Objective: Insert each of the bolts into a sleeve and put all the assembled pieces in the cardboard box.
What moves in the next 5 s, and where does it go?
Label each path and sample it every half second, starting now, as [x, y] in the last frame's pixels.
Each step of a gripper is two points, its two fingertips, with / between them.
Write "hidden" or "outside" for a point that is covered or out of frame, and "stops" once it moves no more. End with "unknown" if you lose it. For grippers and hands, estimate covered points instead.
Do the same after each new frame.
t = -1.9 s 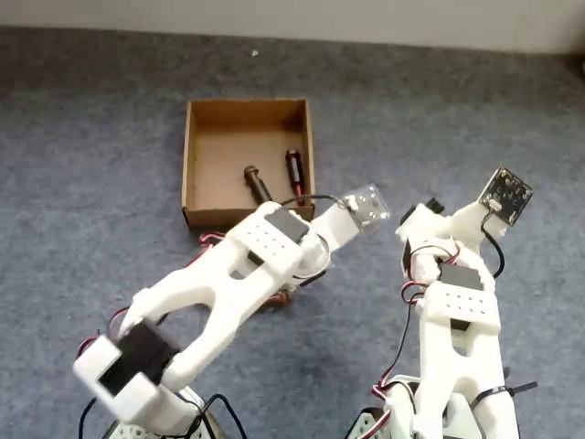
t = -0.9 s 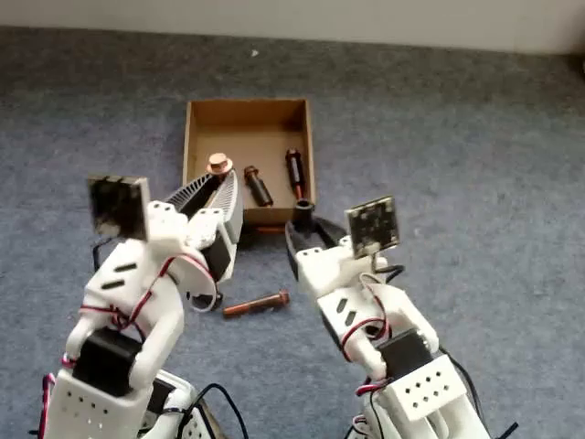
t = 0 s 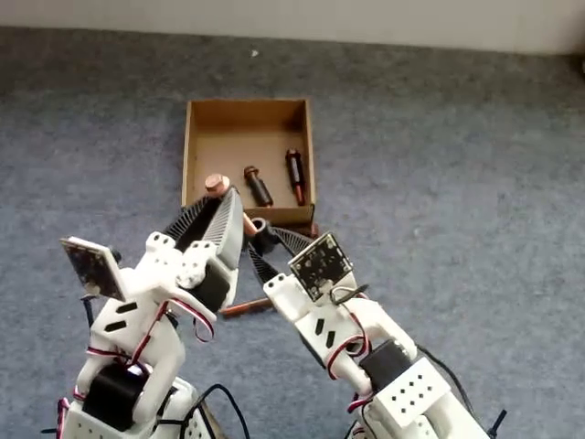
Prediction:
copper bolt: [233, 206] [235, 208] [232, 209] [240, 216] [251, 237] [283, 228] [288, 175] [275, 157] hidden [282, 176] [282, 176]
black sleeve: [262, 235] [263, 237] [262, 239] [262, 241] [257, 245] [283, 227] [287, 174] [274, 153] hidden [281, 167] [281, 167]
left gripper: [212, 196]/[233, 187] [214, 197]/[235, 189] [211, 198]/[231, 189] [219, 205]/[240, 198] [230, 225]/[267, 225] [192, 234]/[244, 232] [141, 235]/[195, 223] [128, 240]/[180, 224] [129, 243]/[179, 227] [88, 256]/[135, 228] [61, 265]/[106, 229]
right gripper: [250, 244]/[272, 228] [250, 246]/[273, 229] [249, 249]/[272, 232] [250, 252]/[272, 233] [249, 255]/[271, 236] [271, 235]/[297, 222] [273, 182]/[299, 173] [263, 162]/[286, 154] [263, 172]/[288, 163] [227, 245]/[253, 228] [201, 287]/[225, 268]

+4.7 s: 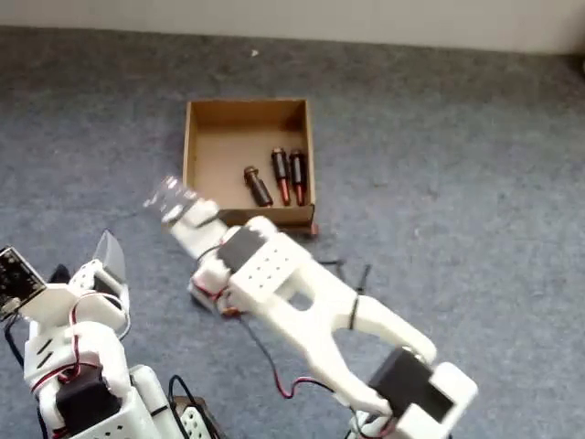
copper bolt: [257, 304] [257, 304] [257, 304] [257, 304] [257, 304] [257, 304] hidden hidden hidden hidden [239, 209]
black sleeve: hidden hidden hidden hidden hidden [389, 246] [389, 249] [388, 253] [388, 257] [388, 259] [351, 263]
left gripper: [62, 265]/[107, 230] [60, 265]/[106, 229] [59, 265]/[104, 228] [75, 268]/[121, 239] [118, 276]/[166, 268] [161, 285]/[211, 298] [192, 290]/[234, 309] [216, 293]/[244, 309] [239, 296]/[253, 309] [247, 279]/[256, 291] [224, 209]/[240, 209]
right gripper: [203, 291]/[229, 270] [200, 285]/[222, 266] [197, 278]/[216, 263] [220, 270]/[239, 259] [285, 261]/[306, 255] [349, 251]/[373, 250] [374, 249]/[400, 251] [374, 253]/[399, 255] [373, 257]/[399, 259] [373, 259]/[399, 261] [338, 271]/[363, 265]

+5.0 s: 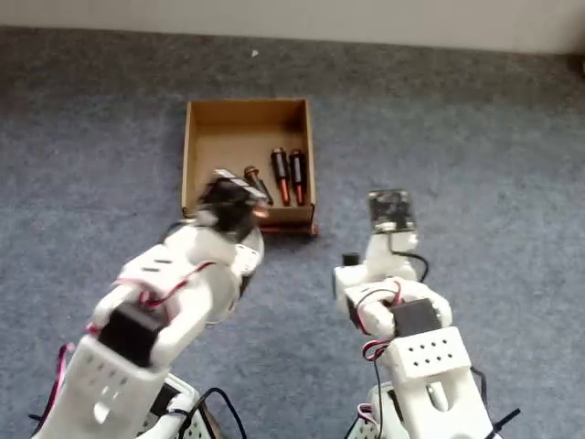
copper bolt: [239, 209] [207, 203] [209, 212] [220, 224] [240, 238] [267, 251] [291, 207] [266, 174] [262, 170] [266, 176] [267, 176]
black sleeve: [351, 263] [294, 248] [245, 270] [245, 265] [251, 262] [265, 251] [289, 204] [264, 170] hidden hidden [266, 170]
left gripper: [224, 209]/[240, 209] [196, 203]/[216, 198] [195, 209]/[215, 202] [205, 218]/[224, 213] [225, 228]/[245, 226] [210, 236]/[274, 249] [152, 244]/[212, 237] [146, 265]/[202, 253] [146, 270]/[202, 258] stops
right gripper: [338, 271]/[363, 265] [281, 256]/[306, 243] [230, 278]/[255, 257] [229, 277]/[254, 252] [239, 273]/[261, 248] [256, 260]/[277, 237] [272, 211]/[301, 200] [249, 176]/[275, 167] [246, 174]/[273, 164] [240, 204]/[270, 189] [223, 251]/[250, 229]

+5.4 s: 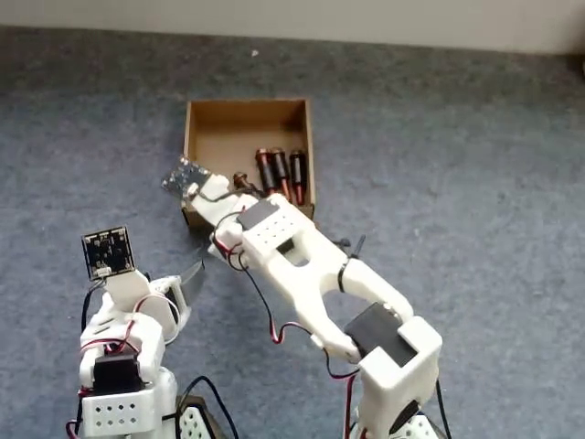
copper bolt: [282, 176] [282, 176] [282, 176] [280, 176] [281, 176] [282, 176] [282, 176] hidden [281, 161] hidden [280, 160]
black sleeve: [281, 167] [281, 167] [281, 167] [277, 169] [279, 168] [281, 167] [281, 167] hidden [277, 153] hidden hidden
copper bolt: [267, 176] [267, 176] [267, 176] [267, 176] [267, 176] [267, 176] [267, 176] [266, 174] [267, 164] stops
bolt with black sleeve: [298, 176] [298, 176] [298, 176] hidden hidden [298, 176] [298, 176] hidden [295, 157] stops
left gripper: [147, 273]/[203, 260] [147, 273]/[203, 261] [147, 273]/[203, 261] [146, 278]/[204, 270] [164, 267]/[217, 273] [194, 253]/[241, 277] [261, 236]/[300, 283] [292, 212]/[318, 262] [294, 209]/[313, 253] [290, 212]/[302, 247] [285, 218]/[291, 230]
right gripper: [222, 253]/[247, 230] [226, 251]/[242, 231] [235, 251]/[250, 234] [281, 226]/[301, 214] [338, 232]/[361, 227] [393, 242]/[416, 243] [430, 244]/[451, 252] [433, 244]/[454, 252] [433, 244]/[454, 252] [433, 244]/[454, 252] [426, 243]/[447, 250]

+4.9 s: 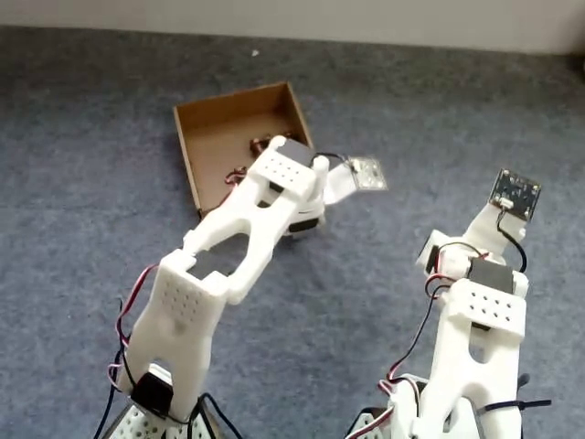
copper bolt: hidden hidden hidden [239, 194] [246, 194] [252, 194] [259, 195] [253, 199] [247, 203] stops
black sleeve: hidden hidden hidden [338, 230] [316, 233] [293, 236] [271, 240] [266, 244] [261, 248] [260, 248] [256, 252]
left gripper: [289, 219]/[294, 233] [270, 210]/[279, 218] [251, 200]/[264, 203] [232, 190]/[250, 188] [236, 189]/[254, 188] [241, 187]/[259, 188] [245, 186]/[263, 188] [239, 189]/[259, 192] [234, 193]/[254, 196] stops
right gripper: [433, 244]/[454, 252] [397, 240]/[420, 244] [361, 236]/[385, 236] [324, 231]/[350, 228] [302, 237]/[326, 228] [279, 243]/[302, 228] [256, 249]/[278, 229] [250, 253]/[272, 232] [245, 257]/[267, 235] [245, 257]/[268, 236] [242, 262]/[264, 240]

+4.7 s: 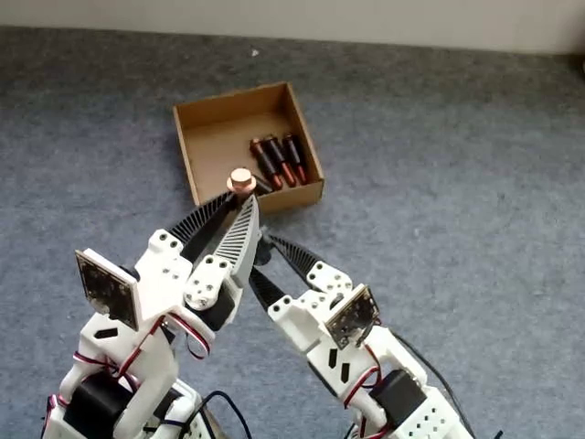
copper bolt: [247, 203] [248, 205] [249, 206] [255, 213] [270, 235] [277, 237] [283, 231] [250, 175] [227, 172] [217, 185] [217, 187]
black sleeve: [260, 248] [253, 255] [257, 252] [265, 243] [271, 239] [276, 238] [283, 233] [250, 176] [230, 173] [222, 188] [220, 191]
left gripper: [234, 192]/[255, 195] [235, 193]/[255, 196] [236, 195]/[256, 197] [240, 200]/[261, 202] [240, 217]/[278, 237] [210, 238]/[255, 263] [172, 266]/[213, 280] [166, 271]/[205, 281] stops
right gripper: [245, 257]/[269, 236] [240, 266]/[261, 242] [243, 263]/[264, 240] [253, 253]/[273, 231] [255, 240]/[281, 224] [258, 235]/[287, 224] [265, 230]/[295, 223] [233, 172]/[261, 168] [220, 168]/[244, 165] [235, 192]/[256, 184] [253, 210]/[276, 200]

